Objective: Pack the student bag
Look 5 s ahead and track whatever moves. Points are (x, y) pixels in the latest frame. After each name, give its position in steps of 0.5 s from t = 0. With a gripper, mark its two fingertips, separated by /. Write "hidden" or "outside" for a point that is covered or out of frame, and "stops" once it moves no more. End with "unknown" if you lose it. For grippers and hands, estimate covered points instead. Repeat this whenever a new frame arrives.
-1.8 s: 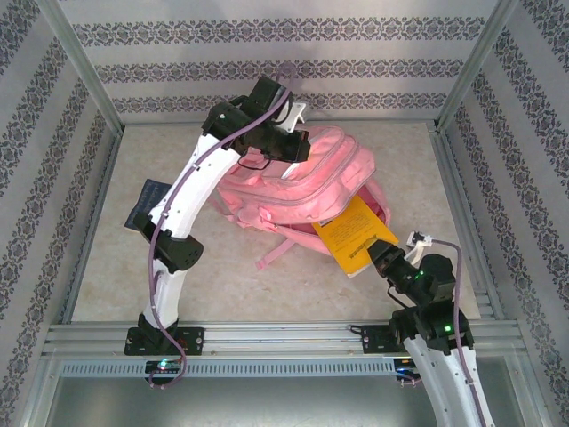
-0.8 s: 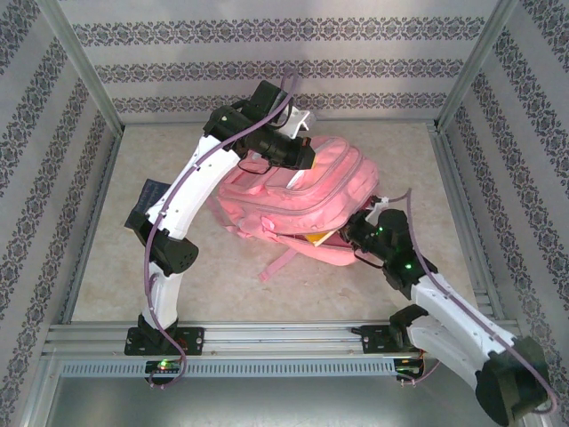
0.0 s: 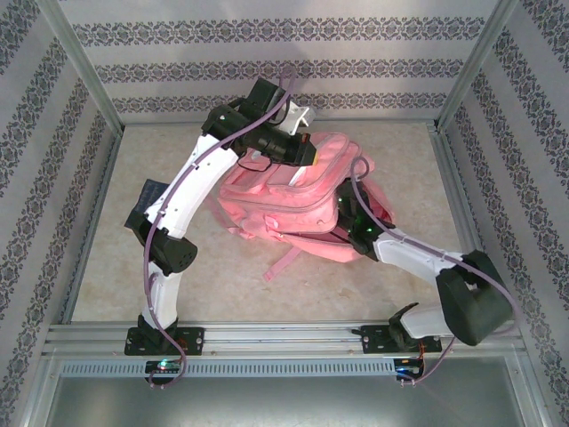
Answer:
pink backpack: (300, 196) (300, 195) (293, 191) (282, 193) stops
dark blue book: (156, 208) (156, 208) (156, 208) (156, 208) (156, 208) (171, 222) (189, 239) (204, 252) (208, 253) (211, 254) (219, 255)
robot's left gripper: (315, 161)/(315, 161) (309, 158)/(309, 158) (300, 159)/(300, 159) (299, 184)/(310, 179) (168, 179)/(184, 161) (162, 213)/(175, 194) (174, 240)/(181, 218) (216, 262)/(227, 242) (186, 242)/(205, 225) (183, 255)/(200, 239) (200, 270)/(214, 255)
robot's right gripper: (308, 191)/(312, 197) (309, 187)/(321, 203) (359, 204)/(368, 217) (362, 213)/(376, 224) (333, 227)/(349, 231) (321, 229)/(337, 231) (313, 232)/(329, 233) (290, 242)/(306, 241) (258, 259)/(269, 256) (238, 267)/(251, 264) (241, 259)/(253, 258)

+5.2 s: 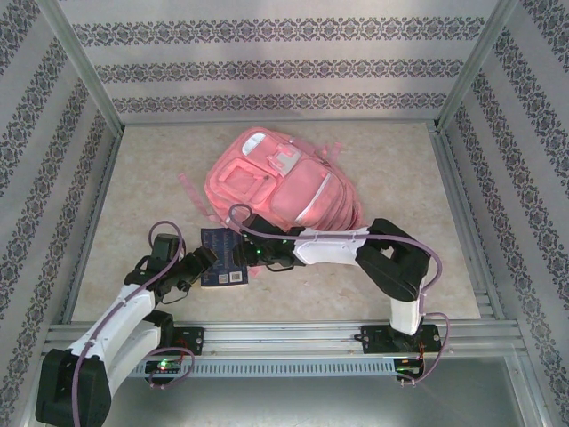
dark blue book: (224, 256) (223, 256) (221, 256) (216, 254) (221, 247) (233, 237) (244, 228) (257, 223) (262, 216) (262, 206) (265, 198)
robot's left gripper: (198, 275)/(213, 260) (199, 275)/(212, 264) (200, 275)/(207, 270) (200, 275)/(206, 270) (200, 275)/(206, 270) (204, 266)/(218, 253) (229, 237)/(236, 228) (248, 225)/(247, 222) (256, 226)/(256, 226) (259, 221)/(259, 221) (262, 204)/(262, 203)
robot's right gripper: (238, 256)/(252, 255) (234, 257)/(247, 256) (231, 254)/(243, 256) (231, 251)/(238, 253) (224, 262)/(227, 263) (230, 248)/(233, 248) (256, 236)/(257, 236) (267, 239)/(268, 239) (278, 236)/(279, 236) (287, 230)/(291, 231) (283, 220)/(289, 223)

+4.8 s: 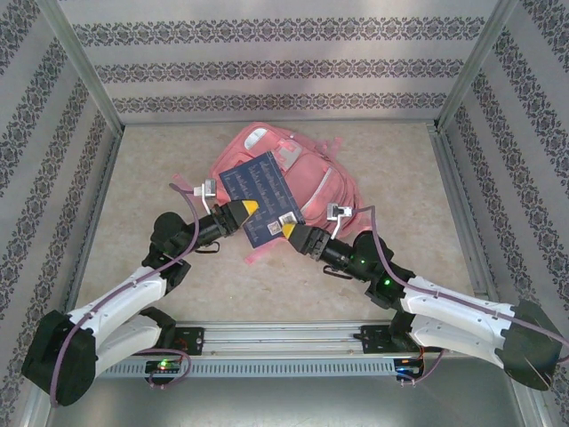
dark blue book: (261, 199) (270, 197) (278, 194) (307, 189) (361, 194) (389, 212) (388, 220) (376, 219) (359, 214) (354, 211) (349, 208)
robot's left gripper: (257, 205)/(257, 205) (264, 201)/(264, 200) (266, 201)/(266, 200) (270, 210)/(275, 206) (291, 187)/(304, 187) (317, 191)/(330, 193) (327, 195)/(327, 195) (320, 184)/(320, 184) (310, 184)/(317, 186) (313, 191)/(330, 203) (316, 212)/(330, 226)
robot's right gripper: (284, 227)/(291, 229) (278, 217)/(283, 220) (279, 213)/(279, 213) (310, 208)/(311, 208) (362, 213)/(365, 214) (390, 229)/(393, 231) (385, 235)/(388, 237) (384, 235)/(387, 236) (355, 224)/(356, 225) (350, 224)/(351, 226) (350, 222)/(351, 223)

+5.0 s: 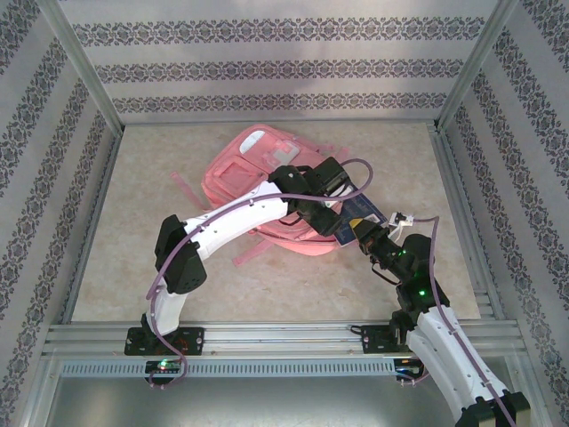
dark blue book: (349, 208) (349, 209) (346, 214) (328, 238) (309, 223) (299, 208) (291, 196) hidden hidden hidden hidden
robot's left gripper: (316, 212)/(330, 226) (326, 221)/(326, 221) (309, 194)/(309, 194) (287, 190)/(287, 190) (287, 191)/(288, 191) (287, 190)/(287, 190) (289, 192)/(289, 192) (290, 184)/(290, 184) (288, 180)/(289, 180) (293, 195)/(293, 195) (317, 225)/(317, 225)
robot's right gripper: (350, 222)/(351, 223) (350, 222)/(351, 224) (349, 227)/(349, 229) (334, 248)/(335, 250) (316, 233)/(317, 234) (306, 215)/(306, 216) (292, 201)/(293, 203) (264, 185)/(266, 189) (275, 191)/(285, 200) (325, 221)/(332, 226) (358, 238)/(365, 243)

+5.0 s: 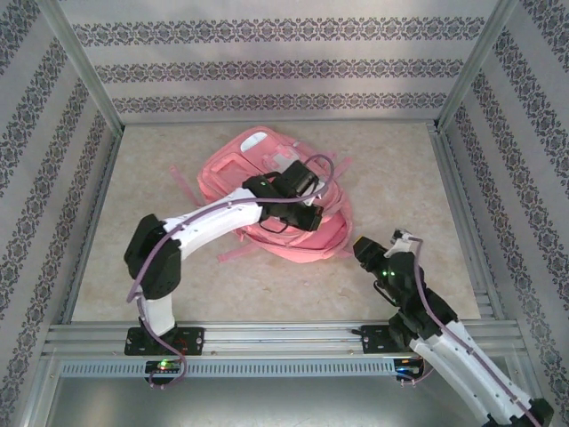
pink backpack: (276, 192) (277, 193) (277, 193) (269, 190) (254, 185) (246, 181) (246, 181) (248, 181) (259, 184) (265, 186) (266, 187)
robot's left gripper: (317, 224)/(317, 224) (293, 201)/(312, 205) (269, 197)/(288, 200) (268, 214)/(285, 215) (277, 229)/(294, 228) (226, 245)/(245, 246) (212, 203)/(232, 199) (180, 169)/(201, 162) (195, 188)/(206, 183) (206, 208)/(215, 200) (205, 213)/(218, 201)
robot's right gripper: (358, 238)/(365, 242) (364, 241)/(372, 247) (356, 241)/(365, 247) (338, 240)/(348, 245) (322, 212)/(334, 216) (323, 219)/(332, 219) (306, 224)/(317, 224) (310, 230)/(321, 230) (306, 236)/(315, 235) (285, 260)/(294, 255) (273, 248)/(283, 245)

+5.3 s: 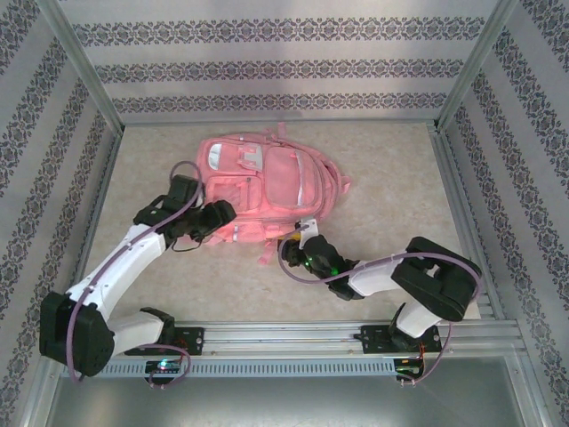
robot's left gripper: (214, 227)/(232, 216) (236, 197)/(261, 197) (238, 199)/(262, 200) (238, 203)/(261, 207) (252, 204)/(253, 204) (252, 198)/(252, 198) (253, 191)/(253, 191) stops
robot's right gripper: (280, 239)/(289, 236) (296, 240)/(305, 239) (305, 242)/(314, 241) (306, 242)/(315, 241) (304, 243)/(313, 243) (291, 240)/(299, 238) (273, 251)/(285, 243) (270, 246)/(282, 237) (274, 236)/(286, 229) (276, 231)/(283, 227) (282, 232)/(282, 232)

